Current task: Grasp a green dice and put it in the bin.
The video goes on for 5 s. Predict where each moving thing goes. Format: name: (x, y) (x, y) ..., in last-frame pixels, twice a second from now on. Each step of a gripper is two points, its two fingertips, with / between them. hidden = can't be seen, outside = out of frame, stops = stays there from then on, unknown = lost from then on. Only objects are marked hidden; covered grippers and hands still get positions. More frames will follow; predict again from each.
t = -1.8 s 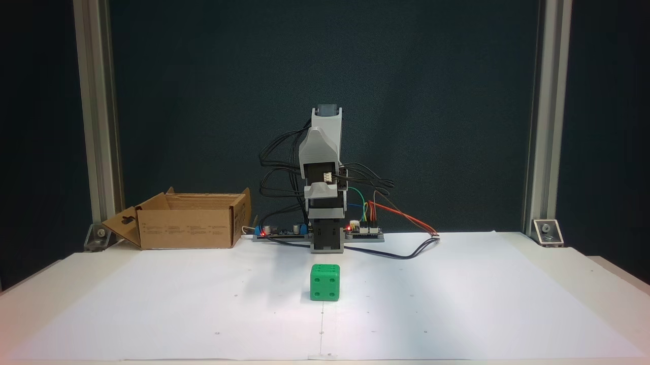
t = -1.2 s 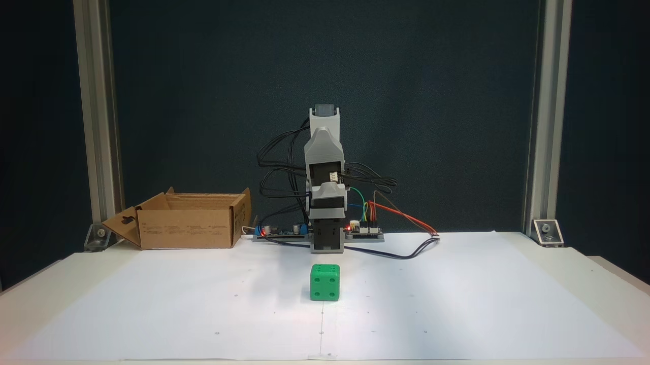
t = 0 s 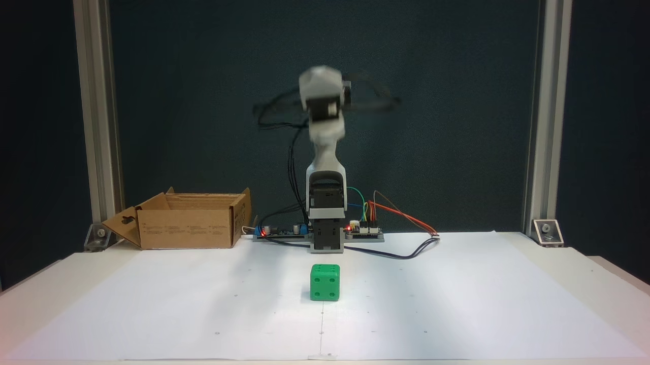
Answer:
green dice: (325, 283) (325, 283) (325, 283) (325, 283) (325, 283) (325, 283) (325, 283) (325, 283) (325, 283) (325, 253) (289, 190)
gripper: (322, 42)/(326, 93) (330, 141)/(334, 173) (316, 195)/(323, 201) (320, 206)/(326, 210) (327, 246)/(331, 248) (330, 252)/(333, 255) (329, 277)/(332, 276) (321, 295)/(326, 291) (321, 308)/(326, 302) (322, 307)/(325, 304) (317, 187)/(320, 201)

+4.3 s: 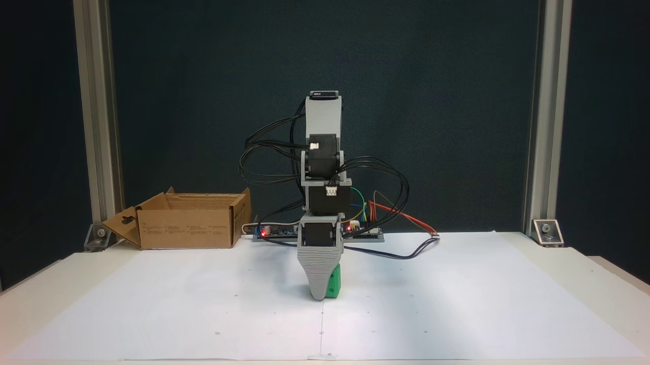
green dice: (325, 281) (325, 212) (235, 158) (188, 159) (192, 201) hidden hidden hidden hidden hidden hidden
gripper: (322, 309)/(325, 306) (322, 223)/(325, 232) (215, 135)/(221, 153) (152, 131)/(165, 143) (158, 191)/(172, 197) (146, 171)/(168, 184) (108, 54)/(127, 94) (289, 69)/(295, 117) (316, 185)/(318, 221) (315, 134)/(315, 180) (319, 131)/(318, 173)

